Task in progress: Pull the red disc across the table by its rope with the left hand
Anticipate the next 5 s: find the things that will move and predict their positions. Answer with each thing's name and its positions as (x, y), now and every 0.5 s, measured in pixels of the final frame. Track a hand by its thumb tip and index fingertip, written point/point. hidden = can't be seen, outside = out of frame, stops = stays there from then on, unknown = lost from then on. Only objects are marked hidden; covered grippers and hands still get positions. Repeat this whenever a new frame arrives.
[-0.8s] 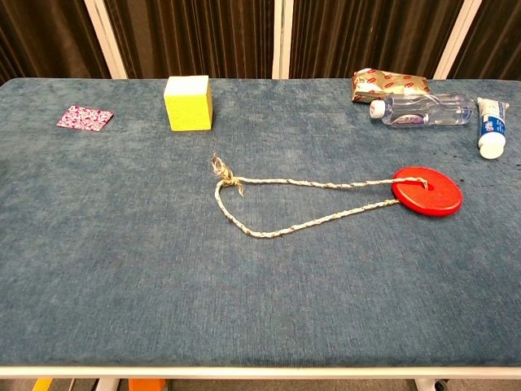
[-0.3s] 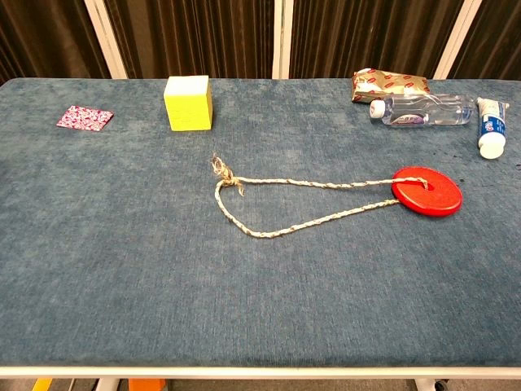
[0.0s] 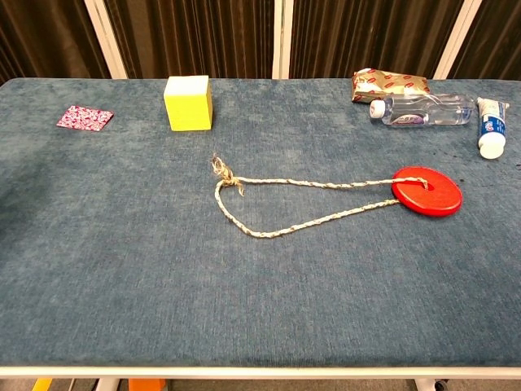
red disc: (427, 191) (427, 191) (427, 191) (427, 191) (427, 191) (427, 191) (417, 191) (299, 188) (79, 174) (22, 169) (15, 169)
knotted beige rope loop: (303, 198) (303, 198) (303, 198) (303, 198) (303, 198) (302, 197) (293, 170) (170, 126) (37, 145) (9, 152) (30, 150)
five-fingered robot hand: outside (177, 165)/(218, 74) (260, 190)/(297, 114) (247, 209)/(287, 144) (258, 196)/(279, 165) (259, 192)/(270, 177) (222, 172)/(223, 147) (95, 102)/(85, 71) outside outside outside

